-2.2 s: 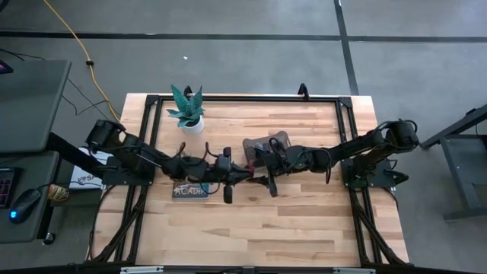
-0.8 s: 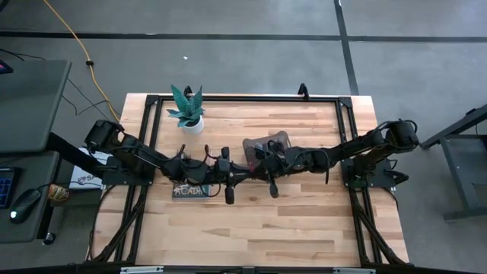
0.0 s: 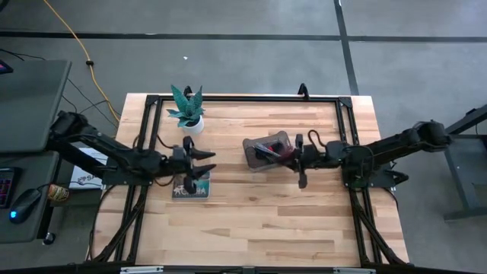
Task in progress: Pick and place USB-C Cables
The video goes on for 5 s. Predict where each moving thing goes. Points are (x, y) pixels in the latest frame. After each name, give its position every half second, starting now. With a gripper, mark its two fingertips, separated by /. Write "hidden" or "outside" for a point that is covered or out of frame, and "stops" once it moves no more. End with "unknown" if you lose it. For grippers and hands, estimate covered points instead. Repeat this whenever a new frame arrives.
robot's right gripper: (274, 160)/(274, 160) (275, 160)/(275, 160) (275, 160)/(275, 160) (272, 145)/(273, 145) (269, 151)/(269, 151) (272, 154)/(272, 153) (274, 157)/(274, 157) (273, 157)/(274, 156) (273, 159)/(274, 156) (272, 161)/(275, 153) (272, 157)/(275, 148)

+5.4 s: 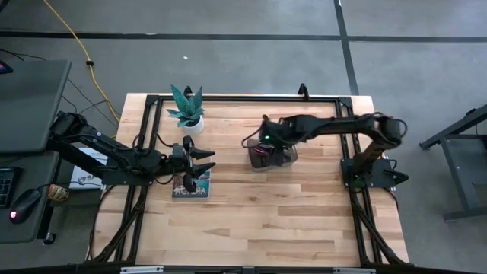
robot's left gripper: (215, 154)/(216, 163) (215, 154)/(216, 163) (215, 155)/(216, 163) (215, 154)/(216, 163) (214, 148)/(215, 156) (209, 141)/(210, 149) (202, 147)/(202, 147) (197, 149)/(197, 149) stops

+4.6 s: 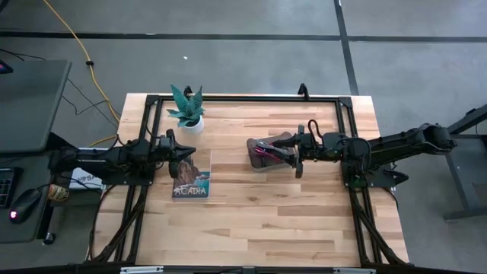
robot's right gripper: (274, 155)/(275, 144) (274, 154)/(275, 144) (276, 152)/(277, 143) (297, 142)/(297, 142) (308, 141)/(308, 141) (313, 145)/(313, 145) (309, 150)/(309, 150) (305, 154)/(305, 154) stops

